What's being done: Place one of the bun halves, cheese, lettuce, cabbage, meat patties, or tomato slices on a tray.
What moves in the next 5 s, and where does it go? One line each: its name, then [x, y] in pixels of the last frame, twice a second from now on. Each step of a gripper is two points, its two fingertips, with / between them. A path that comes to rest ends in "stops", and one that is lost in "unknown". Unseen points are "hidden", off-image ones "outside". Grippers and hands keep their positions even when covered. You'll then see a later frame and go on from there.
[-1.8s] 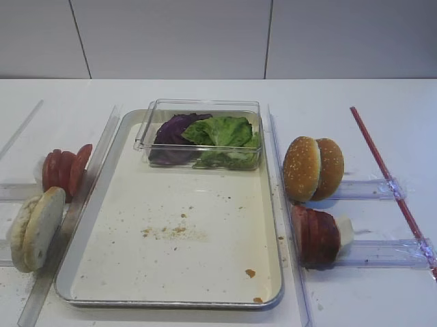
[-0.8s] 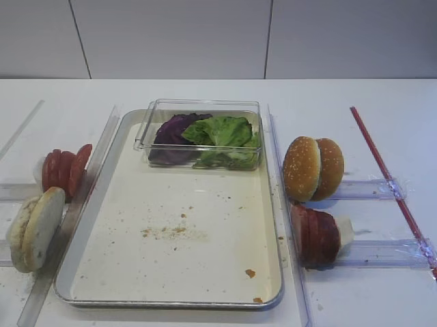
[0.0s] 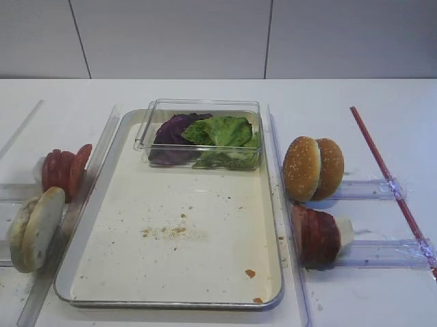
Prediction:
robot's left gripper: outside outside outside [1, 166]/[33, 167] [21, 180]/[52, 180] [29, 191]/[60, 191] [38, 203]/[68, 204] [44, 215]/[73, 215] [47, 219]/[74, 219] [52, 217]/[61, 218] [51, 217]/[58, 217]

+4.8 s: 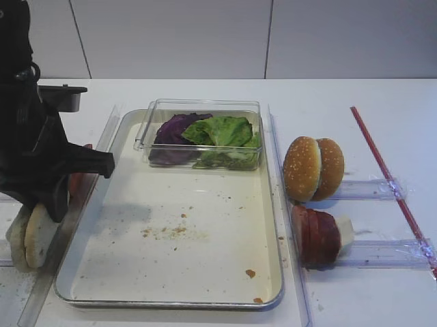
pale bottom bun half: [44, 229] [44, 227] [46, 221] [47, 214] [73, 211] [111, 204] [154, 210] [184, 217] [191, 210] [189, 211] [190, 218]
robot's left gripper: [51, 217]/[58, 217] [51, 216]/[57, 216] [51, 214]/[57, 214] [50, 202]/[55, 202] [77, 199]/[82, 198] [111, 197]/[116, 196] [162, 197]/[165, 196] [185, 219]/[188, 219] [190, 195]/[193, 194] [190, 207]/[192, 206] [190, 207]/[192, 205]

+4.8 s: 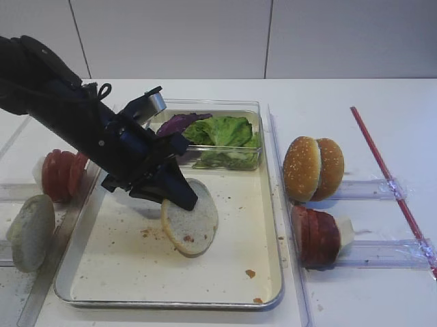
pale bottom bun half: [190, 217] [190, 219] [199, 226] [200, 231] stops
robot's left gripper: [190, 207]/[192, 206] [188, 209]/[192, 207] [174, 208]/[186, 203] [151, 207]/[164, 204] [137, 182]/[155, 181] [111, 160]/[133, 160] [41, 156]/[66, 158] outside outside outside outside

